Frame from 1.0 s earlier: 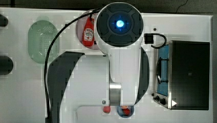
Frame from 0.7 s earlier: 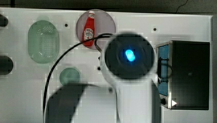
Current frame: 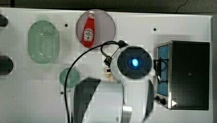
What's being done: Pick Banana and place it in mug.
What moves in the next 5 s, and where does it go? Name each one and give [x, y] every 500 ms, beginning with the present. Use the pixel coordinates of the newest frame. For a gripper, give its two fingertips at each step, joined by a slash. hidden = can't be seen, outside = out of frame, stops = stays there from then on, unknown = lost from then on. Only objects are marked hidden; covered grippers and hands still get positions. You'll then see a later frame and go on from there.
peeled yellow banana: [112, 74] [112, 74] hidden hidden [111, 73] [110, 72] [106, 71] [101, 70] [84, 74] [67, 77] [70, 76]
gripper: [127, 78]/[111, 65] [123, 84]/[108, 80] [121, 74]/[106, 75] [123, 76]/[109, 78] [118, 76]/[110, 77] [119, 77]/[113, 78] [121, 73]/[113, 75] [115, 72]/[105, 74] [89, 79]/[80, 80] [65, 81]/[57, 81] [68, 77]/[61, 78]

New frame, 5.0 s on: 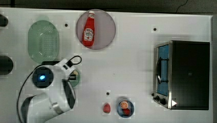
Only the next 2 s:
gripper: [70, 78]/[62, 78] [78, 83]/[65, 83] [77, 77]/[61, 76] [107, 72]/[88, 64] [149, 76]/[129, 62]

